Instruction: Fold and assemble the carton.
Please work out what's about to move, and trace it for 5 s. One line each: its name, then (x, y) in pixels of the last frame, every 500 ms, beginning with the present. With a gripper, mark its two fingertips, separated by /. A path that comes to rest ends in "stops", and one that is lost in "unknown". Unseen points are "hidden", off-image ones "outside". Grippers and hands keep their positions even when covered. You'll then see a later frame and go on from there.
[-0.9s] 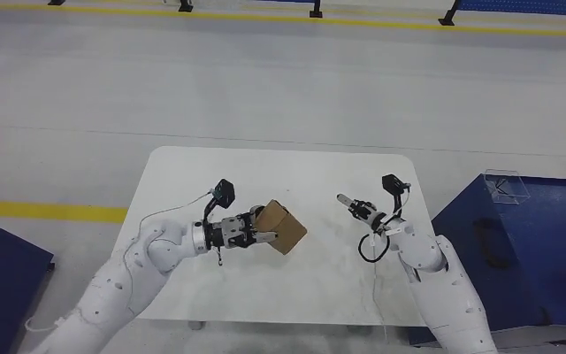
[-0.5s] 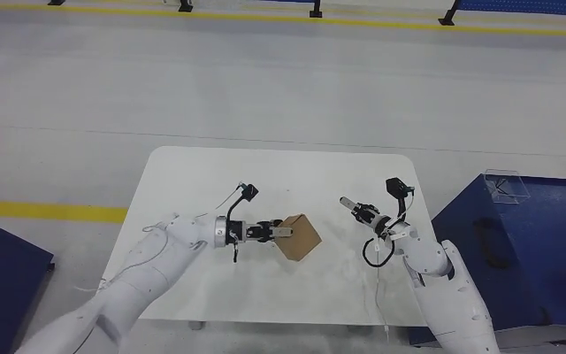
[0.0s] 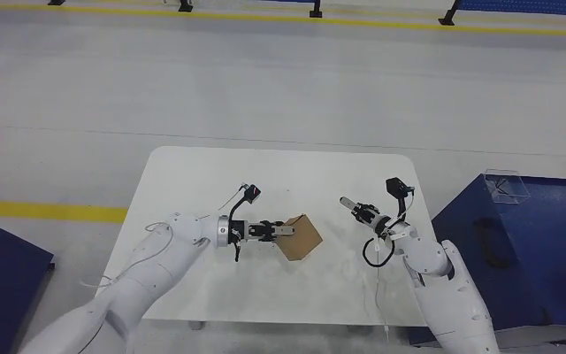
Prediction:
brown cardboard carton: (298, 237) (311, 251) (318, 242) (318, 242) (318, 242) (318, 242) (319, 240) stops
robot's left gripper: (286, 232)/(293, 230) (282, 233)/(290, 229) (284, 232)/(291, 225) (314, 210)/(324, 221) (340, 237)/(340, 237) (337, 234)/(337, 234) (336, 231)/(336, 231) (336, 228)/(337, 229) (329, 205)/(329, 206) (289, 187)/(308, 204) (275, 182)/(314, 218)
robot's right gripper: (340, 198)/(364, 212) (340, 198)/(364, 212) (340, 199)/(364, 212) (348, 197)/(370, 212) (357, 191)/(377, 209) stops

